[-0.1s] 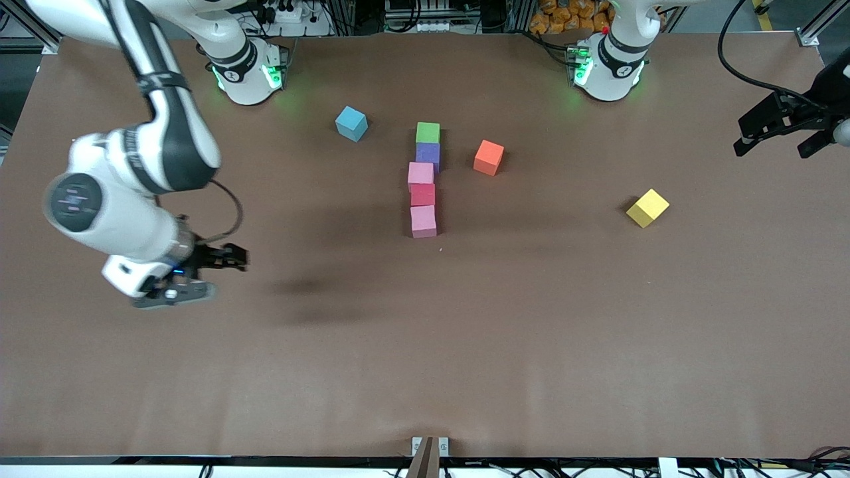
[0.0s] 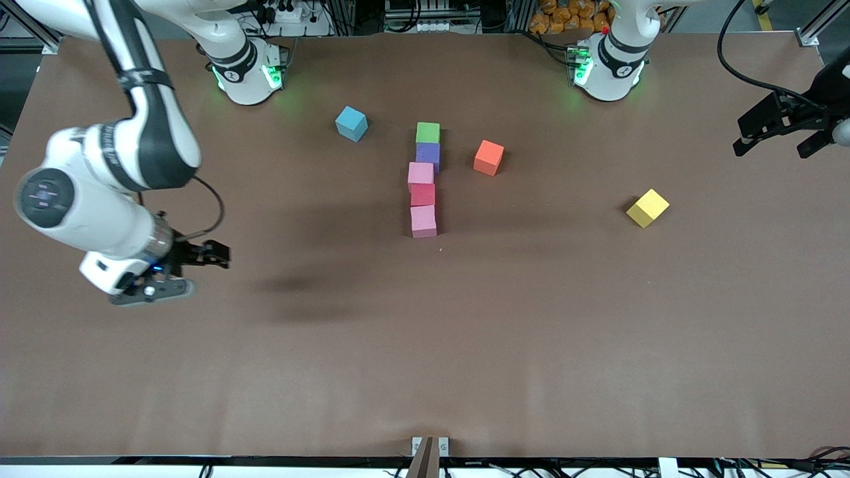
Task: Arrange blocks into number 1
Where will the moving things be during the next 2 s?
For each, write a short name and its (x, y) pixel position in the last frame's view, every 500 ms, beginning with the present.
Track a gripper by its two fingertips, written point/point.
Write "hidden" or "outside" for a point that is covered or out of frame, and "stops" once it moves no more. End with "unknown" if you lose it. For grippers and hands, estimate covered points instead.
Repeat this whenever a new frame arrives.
robot's right gripper: (183, 272)/(226, 264) (144, 256)/(189, 250) (77, 230)/(132, 224) (21, 179)/(83, 174) (23, 182)/(84, 177)

